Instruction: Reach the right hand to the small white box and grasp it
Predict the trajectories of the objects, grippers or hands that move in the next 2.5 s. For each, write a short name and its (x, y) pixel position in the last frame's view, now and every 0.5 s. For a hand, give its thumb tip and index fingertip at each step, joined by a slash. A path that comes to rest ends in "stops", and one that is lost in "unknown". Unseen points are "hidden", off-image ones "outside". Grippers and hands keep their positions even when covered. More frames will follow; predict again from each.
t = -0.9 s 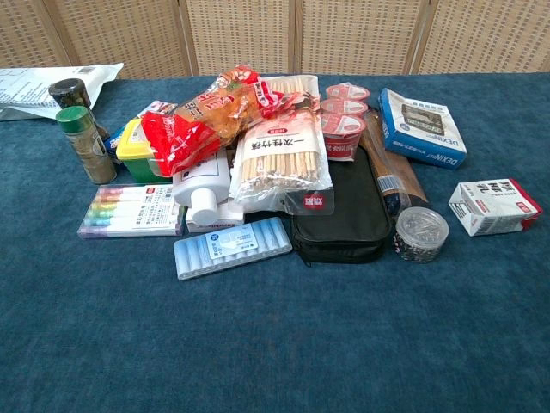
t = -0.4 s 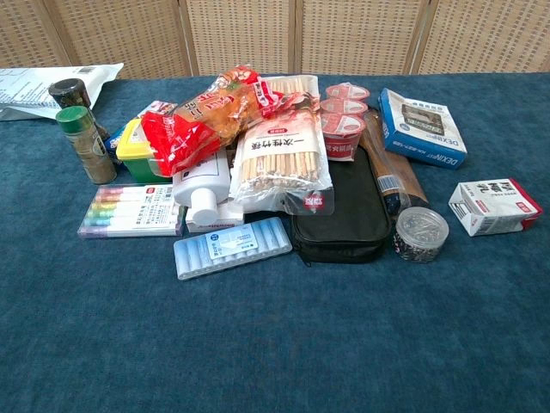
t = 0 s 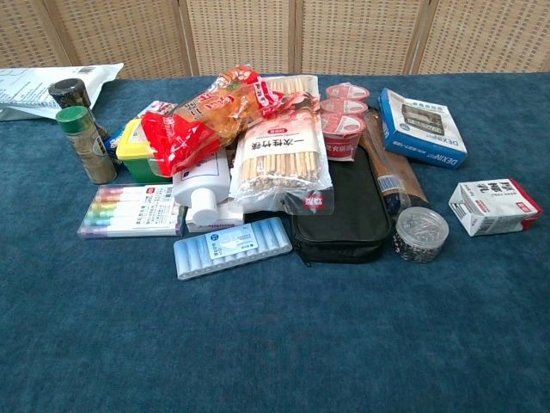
small white carton with red trim: (496, 206) (496, 206) (496, 206) (498, 215) (500, 210) (486, 132)
right robot hand: outside (525, 230)/(456, 145) (521, 234)/(459, 158) (520, 239)/(465, 165) (520, 233)/(487, 181) (506, 159)/(476, 100)

